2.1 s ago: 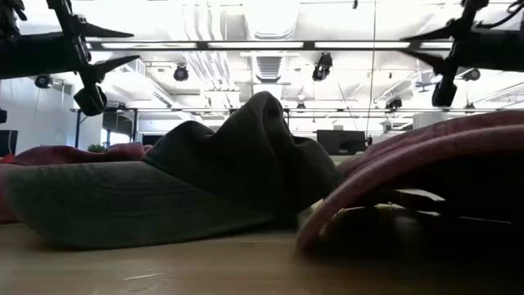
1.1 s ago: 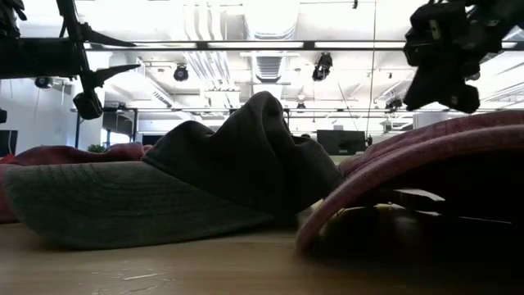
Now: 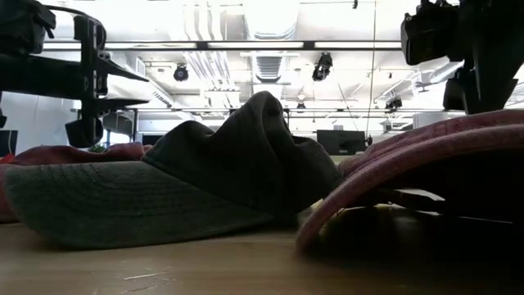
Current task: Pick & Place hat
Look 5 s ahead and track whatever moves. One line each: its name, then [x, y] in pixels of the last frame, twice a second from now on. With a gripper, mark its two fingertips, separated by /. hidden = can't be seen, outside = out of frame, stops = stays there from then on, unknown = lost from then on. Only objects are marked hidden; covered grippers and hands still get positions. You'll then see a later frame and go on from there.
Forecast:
maroon baseball cap: [438, 182] [436, 181] [436, 181] [436, 181] [430, 179] stops
robot's left gripper: [146, 110]/[148, 92] [126, 103]/[124, 82] [114, 107]/[111, 85] [106, 122]/[105, 100] [103, 128]/[104, 107] [107, 128]/[108, 107] [110, 123]/[109, 102] [110, 123]/[109, 102] [113, 124]/[113, 103] [110, 137]/[111, 117] [105, 145]/[107, 126]
robot's right gripper: [492, 102]/[483, 127] [488, 72]/[483, 104] outside outside outside outside outside outside outside outside outside

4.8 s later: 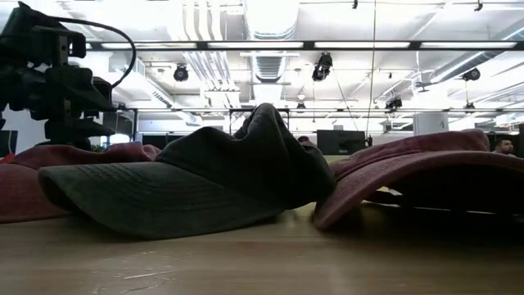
maroon baseball cap: [427, 178] [427, 178] [427, 178] [427, 178] [427, 178] [425, 179] [420, 180] [416, 170] [413, 154] [395, 118] [354, 52]
dark green baseball cap: [199, 179] [199, 179] [199, 179] [199, 179] [199, 179] [202, 179] [207, 179] [203, 174] [194, 167] [199, 166] [226, 174]
robot's left gripper: [108, 141]/[110, 122] [105, 146]/[107, 126] [106, 145]/[107, 125] [106, 145]/[107, 126] [107, 144]/[107, 125] [107, 144]/[107, 125] [107, 144]/[107, 125] [108, 143]/[107, 124] [114, 136]/[113, 117] [141, 85]/[138, 64] [174, 6]/outside
robot's right gripper: outside outside outside outside outside/[445, 81] [427, 165]/[391, 129] [435, 174]/[416, 136] [446, 211]/[427, 166] [403, 176]/[402, 152] [380, 47]/[380, 47] outside

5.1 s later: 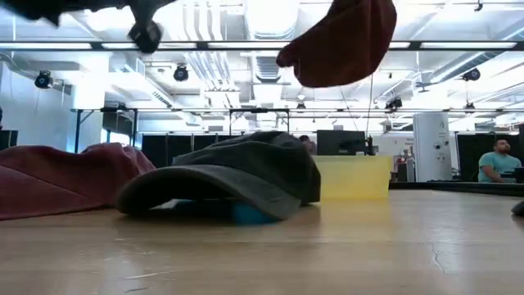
maroon baseball cap: [346, 39] [294, 49] [260, 41] [274, 36] [300, 39] [295, 35] [287, 30] [266, 25] [230, 34] [219, 23] [214, 26]
robot's left gripper: outside [272, 24]/[273, 10] [296, 49]/[301, 45] [282, 50]/[287, 52] outside [192, 64]/[197, 59] [238, 55]/[244, 45] [268, 25]/[275, 13] [254, 78]/[260, 74] [255, 53]/[262, 47] [237, 21]/[242, 10]
robot's right gripper: outside [354, 1]/[354, 1] outside outside outside outside outside outside outside outside outside

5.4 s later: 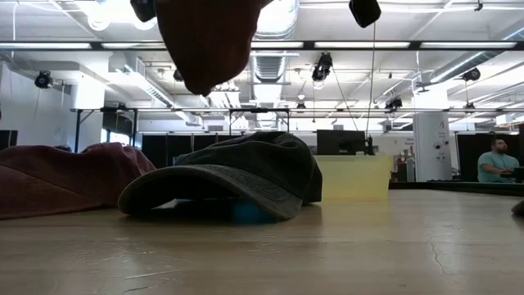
maroon baseball cap: [210, 29] [214, 23] [214, 22] [222, 28] [276, 45] [314, 96] [332, 135] [339, 163] [340, 170] stops
robot's left gripper: [192, 23]/[194, 14] [200, 72]/[203, 63] [230, 53]/[233, 43] [205, 47]/[206, 40] [188, 13]/[191, 3] [194, 24]/[196, 21] [200, 41]/[203, 45] [210, 43]/[213, 46] [214, 38]/[220, 38] [223, 39]/[228, 32] [155, 86]/[153, 81]
robot's right gripper: outside outside outside outside [312, 18]/[312, 18] [341, 75]/[342, 75] [331, 114]/[331, 114] [330, 157]/[330, 157] [332, 168]/[329, 160] [354, 160]/[348, 150] [362, 134]/[365, 136]

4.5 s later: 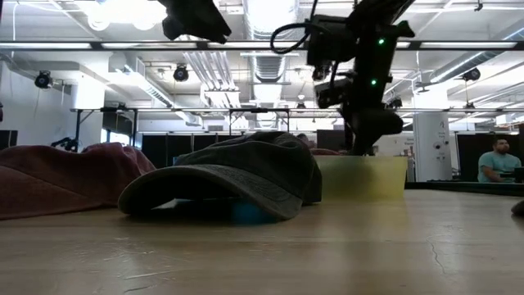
dark green baseball cap: [231, 175] [231, 175] [231, 175] [237, 175] [258, 174] [276, 174] [296, 174] [309, 174] stops
maroon baseball cap: [54, 180] [54, 180] [54, 180] [69, 179] [84, 178] [97, 177] [110, 182] [119, 180] [119, 180] [119, 180] [132, 177]
robot's left gripper: [223, 39]/[228, 32] [155, 86]/[153, 81] [72, 135]/[63, 125] [147, 157]/[138, 148] [184, 94]/[181, 74] [118, 140]/[104, 130] [186, 174]/[180, 166] [212, 110]/[212, 108] [201, 126]/[203, 123] [204, 157]/[209, 156] [225, 155]/[226, 154]
robot's right gripper: [354, 160]/[348, 150] [362, 134]/[365, 136] [357, 127]/[365, 138] [361, 121]/[375, 137] [377, 110]/[389, 131] [386, 116]/[393, 138] [396, 109]/[399, 135] [393, 111]/[397, 136] [388, 113]/[393, 136] stops

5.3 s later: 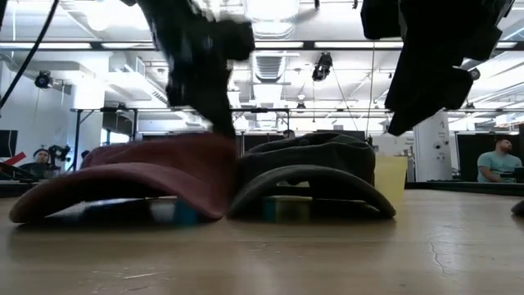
dark green baseball cap: [309, 174] [327, 173] [337, 173] stops
maroon baseball cap: [139, 175] [194, 93] [235, 40] [267, 45] [316, 72] [294, 67] [301, 60] [309, 53] [312, 45] [301, 35] [291, 25]
robot's left gripper: [232, 130]/[232, 130] [231, 8]/[231, 8] outside outside [300, 3]/[300, 3] outside outside outside outside outside [213, 7]/[214, 5]
robot's right gripper: [391, 110]/[394, 133] [386, 52]/[388, 88] [343, 3]/[355, 43] [396, 26]/[415, 73] [395, 10]/[409, 63] [374, 3]/[386, 46] [360, 7]/[372, 44] [342, 12]/[354, 46] [343, 16]/[343, 17] [393, 57]/[393, 57] [384, 14]/[384, 14]

